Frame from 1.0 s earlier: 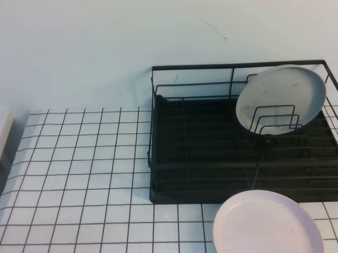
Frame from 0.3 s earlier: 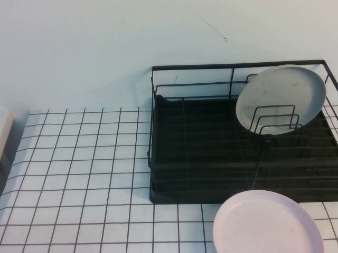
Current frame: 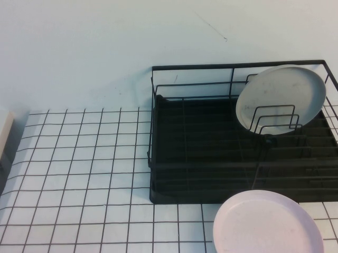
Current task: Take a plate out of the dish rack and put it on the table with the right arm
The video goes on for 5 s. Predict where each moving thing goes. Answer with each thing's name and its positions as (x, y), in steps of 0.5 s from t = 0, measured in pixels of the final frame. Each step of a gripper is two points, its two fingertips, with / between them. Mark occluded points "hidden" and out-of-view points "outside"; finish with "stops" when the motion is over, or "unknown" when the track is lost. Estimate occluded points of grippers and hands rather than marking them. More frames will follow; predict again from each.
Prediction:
grey-blue plate: (281, 100) (281, 100) (281, 100) (281, 100) (281, 100) (281, 100) (281, 100) (281, 100) (279, 100) (278, 100) (279, 72)

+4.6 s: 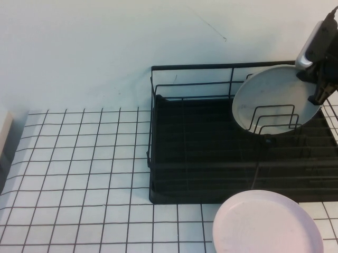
grey-blue plate: (277, 100) (280, 65) (285, 82) (294, 177) (289, 222) (282, 232) (279, 231) (275, 231) (270, 230) stops
robot gripper: (311, 101)/(316, 97) outside outside (335, 200)/(336, 206) (329, 194)/(332, 202) outside outside outside outside outside outside

